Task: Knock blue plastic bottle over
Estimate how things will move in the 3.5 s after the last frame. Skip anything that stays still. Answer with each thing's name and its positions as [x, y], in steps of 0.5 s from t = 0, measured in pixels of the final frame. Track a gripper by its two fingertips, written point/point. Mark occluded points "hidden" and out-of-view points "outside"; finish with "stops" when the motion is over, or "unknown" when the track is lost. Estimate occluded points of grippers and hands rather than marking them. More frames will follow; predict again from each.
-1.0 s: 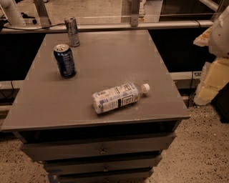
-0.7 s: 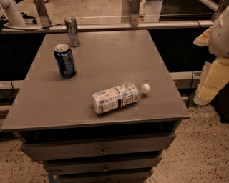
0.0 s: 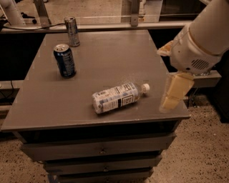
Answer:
clear plastic bottle with blue and white label: [120, 98] [120, 98] [120, 98] [120, 98] [120, 100] [120, 98] [121, 88] [123, 80]
robot gripper with yellow fingers: [165, 110]/[158, 53] [143, 119]/[137, 64] [127, 124]/[122, 73] [121, 121]/[118, 78] [118, 113]/[116, 88] [118, 110]/[117, 88] [119, 100]/[119, 78] [121, 93]/[121, 70]

